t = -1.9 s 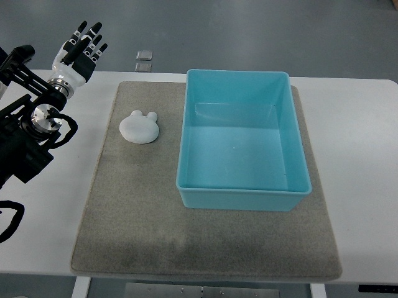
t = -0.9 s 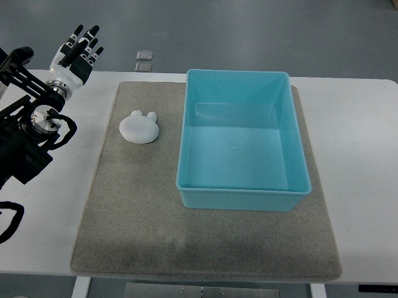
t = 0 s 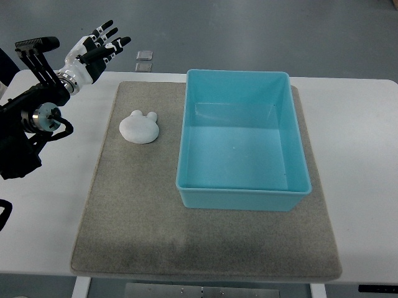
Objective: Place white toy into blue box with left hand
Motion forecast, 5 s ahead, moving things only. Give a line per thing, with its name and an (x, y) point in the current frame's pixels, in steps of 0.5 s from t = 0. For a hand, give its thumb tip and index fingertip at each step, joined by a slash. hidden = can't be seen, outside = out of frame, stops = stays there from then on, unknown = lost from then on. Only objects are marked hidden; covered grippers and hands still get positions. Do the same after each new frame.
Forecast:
white plush toy: (139, 127) (139, 127) (139, 127) (139, 127) (139, 127) (139, 127) (139, 127) (139, 125) (142, 112) (157, 84) (179, 80)
black and white robot hand: (129, 39)/(111, 22) (139, 56)/(126, 28) (148, 89)/(149, 44) (143, 114)/(156, 68) (135, 134)/(160, 92) (132, 139)/(158, 105) (131, 141)/(155, 115) (137, 131)/(148, 114) (141, 118)/(152, 101) (155, 90)/(167, 72) (177, 86)/(189, 68)

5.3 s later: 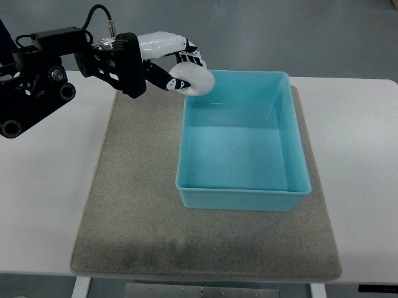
white plush toy: (192, 78) (197, 104) (203, 130) (213, 141) (222, 135) stops
black and white robot hand: (189, 84)/(202, 65) (197, 101)/(217, 72) (205, 118)/(232, 79) (197, 114)/(223, 66) (169, 84)/(178, 32) (146, 55)/(134, 7) (125, 29)/(102, 3) (103, 13)/(83, 7) (104, 11)/(87, 9) (111, 13)/(96, 11) (113, 14)/(98, 11)

